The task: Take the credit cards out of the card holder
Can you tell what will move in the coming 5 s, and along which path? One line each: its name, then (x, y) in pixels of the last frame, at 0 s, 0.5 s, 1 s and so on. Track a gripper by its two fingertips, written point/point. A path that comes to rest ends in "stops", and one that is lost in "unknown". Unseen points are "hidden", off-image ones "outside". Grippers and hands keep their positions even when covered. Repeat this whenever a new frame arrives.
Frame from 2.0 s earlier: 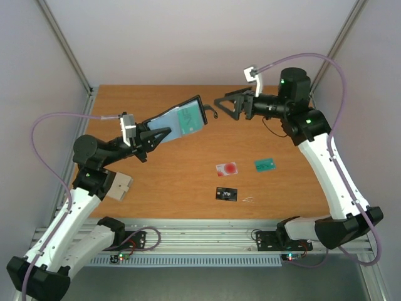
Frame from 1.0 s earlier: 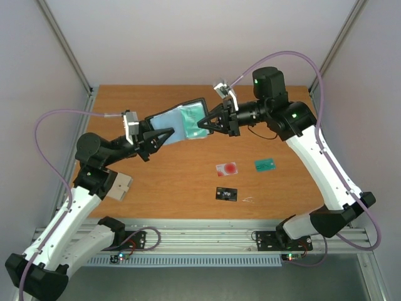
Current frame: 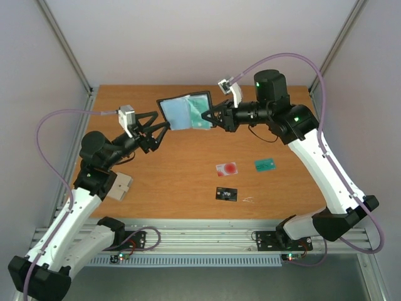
black card holder with clear sleeves: (185, 111) (182, 118) (179, 117) (177, 113) (176, 110) (176, 110) (176, 109) (176, 109) (176, 109) (175, 108) (172, 108)
teal credit card: (199, 112) (196, 119) (192, 117) (189, 112) (188, 109) (188, 108) (188, 108) (188, 108) (188, 109) (183, 110) (177, 115)
robot's left gripper: (157, 113)/(168, 123) (164, 119)/(173, 133) (171, 128)/(172, 129) (166, 123)/(167, 124) stops
robot's right gripper: (202, 116)/(202, 116) (200, 125)/(200, 125) (205, 125)/(206, 113) (212, 129)/(212, 104) (197, 127)/(197, 106) (195, 128)/(195, 106) (196, 128)/(198, 105) (194, 127)/(196, 106) (194, 124)/(196, 104) (192, 129)/(192, 112) (186, 118)/(192, 106)

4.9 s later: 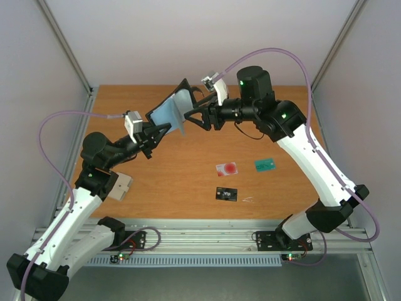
black card holder with clear sleeves: (172, 108) (173, 108) (173, 109) (173, 109) (173, 110) (174, 111) (176, 110) (177, 112) (171, 122) (168, 131) (169, 133)
teal credit card: (177, 115) (177, 115) (172, 117) (169, 117) (170, 118) (170, 119) (170, 119) (170, 124) hidden hidden hidden
teal VIP card: hidden hidden hidden (178, 115) (180, 115) (182, 115) (185, 111) (185, 113) hidden hidden hidden
robot's left gripper: (169, 123)/(169, 124) (169, 123)/(169, 124) (170, 125)/(171, 126) (171, 125)/(171, 126) (170, 123)/(173, 130) (170, 122)/(175, 133) (172, 125)/(176, 137) (173, 127)/(175, 131) (163, 124)/(163, 125) (150, 138)/(151, 139) (147, 138)/(148, 139)
robot's right gripper: (186, 120)/(191, 107) (185, 125)/(193, 104) (173, 138)/(182, 109) (174, 130)/(182, 109) (177, 127)/(181, 115) (179, 126)/(183, 117) (185, 117)/(186, 115) (182, 121)/(182, 120) (205, 108)/(212, 99) (187, 125)/(192, 114) (174, 130)/(178, 120)

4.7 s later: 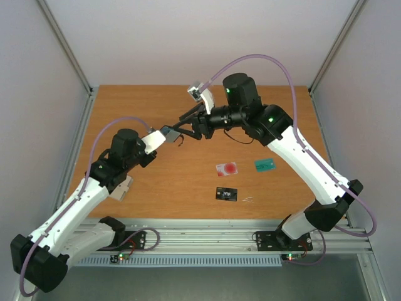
black card holder with clear sleeves: (170, 134) (168, 131) (167, 129) (172, 125) (177, 129) (176, 124) (171, 122) (172, 125) (174, 127) stops
teal credit card: hidden hidden (163, 132) (168, 132) (174, 137) (170, 133) (166, 130) (169, 131) (172, 132) stops
robot's left gripper: (152, 140)/(153, 141) (154, 138)/(155, 139) (166, 137)/(167, 137) (171, 134)/(171, 135) (177, 140)/(177, 141) (176, 137)/(176, 138) (163, 135)/(164, 135) (167, 135)/(168, 135) (175, 135)/(176, 136) stops
robot's right gripper: (176, 130)/(179, 119) (170, 130)/(173, 122) (159, 140)/(162, 133) (181, 129)/(184, 124) (189, 139)/(189, 135) (203, 132)/(204, 127) (184, 142)/(185, 136) (167, 138)/(168, 135) (179, 127)/(180, 124) (187, 135)/(186, 127) (182, 135)/(182, 128)

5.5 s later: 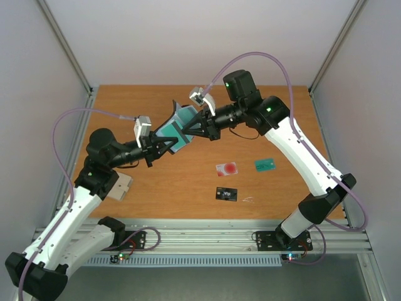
teal credit card: (174, 136) (180, 134) (184, 133) (185, 133) (186, 133) (187, 133) (187, 132) (187, 132) (186, 132) (190, 129) (217, 120)
teal VIP card: (189, 120) (192, 122) (195, 122) (197, 122) (197, 122) (196, 122) (196, 122) (196, 121) (195, 121) (195, 121) (183, 116)
robot's left gripper: (176, 138)/(177, 138) (176, 136)/(178, 140) (177, 138)/(177, 139) (177, 137)/(178, 139) (178, 139)/(178, 140) (178, 139)/(178, 140) (178, 139)/(178, 140) (178, 139)/(178, 140) (178, 139)/(178, 140) (177, 138)/(178, 139) (168, 132)/(168, 132)
robot's right gripper: (182, 133)/(182, 133) (188, 132)/(188, 132) (192, 131)/(192, 131) (193, 131)/(193, 131) (195, 129)/(195, 129) (197, 126)/(197, 126) (194, 130)/(194, 128) (193, 129)/(192, 127) (191, 128)/(191, 128) (196, 124)/(196, 124) (222, 113)/(222, 113)

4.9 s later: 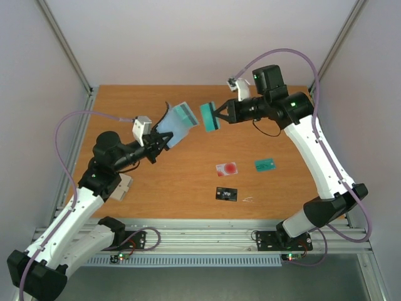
black card holder with clear sleeves: (173, 125) (163, 126) (162, 127) (162, 128) (162, 128) (162, 128) (162, 128) (163, 128) (178, 127) (177, 122) (178, 123)
teal credit card: (210, 117) (272, 148) (274, 155) (272, 160) (269, 167) stops
teal VIP card: (185, 116) (170, 118) (169, 119) (168, 120) (168, 120) (168, 120) (169, 120) (171, 120) (186, 127) (183, 129) (182, 132)
robot's left gripper: (170, 132)/(171, 133) (160, 134)/(161, 134) (158, 135)/(159, 136) (158, 136)/(159, 137) (158, 137)/(159, 137) (158, 136)/(159, 137) (158, 136)/(159, 137) (159, 137)/(160, 137) (173, 139)/(174, 140) (172, 134)/(172, 135) (173, 136)/(174, 137)
robot's right gripper: (215, 114)/(215, 114) (274, 143)/(274, 143) (279, 153)/(279, 153) (269, 154)/(269, 154) (271, 163)/(271, 163) (267, 163)/(267, 163) (267, 163)/(267, 163) (259, 150)/(276, 157) (231, 106)/(245, 99) (194, 130)/(197, 118) (191, 136)/(192, 120)

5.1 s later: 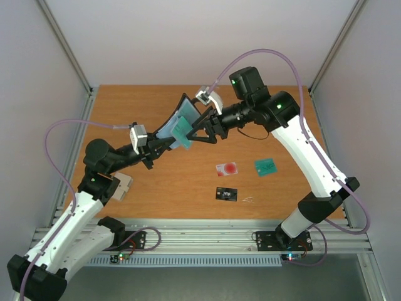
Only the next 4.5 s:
black card holder with clear sleeves: (178, 123) (178, 124) (179, 127) stops
teal VIP card: (182, 132) (182, 135) (182, 137) (181, 138) (182, 137) (183, 136) (189, 135) (203, 128) (218, 121) (237, 140)
robot's left gripper: (174, 136)/(174, 137) (174, 138)/(175, 139) (173, 135)/(177, 149) (176, 144)/(176, 144) (176, 142)/(176, 144) (175, 142)/(176, 143) (175, 141)/(176, 144) (175, 143)/(175, 144) (174, 143)/(174, 144) (172, 140)/(172, 141)
robot's right gripper: (190, 141)/(190, 126) (186, 140)/(186, 138) (189, 134)/(189, 134) (184, 140)/(184, 140) (187, 142)/(188, 120) (188, 135)/(188, 135) (196, 132)/(196, 132) (208, 128)/(208, 128) (226, 117)/(226, 117) (239, 137)/(239, 137)

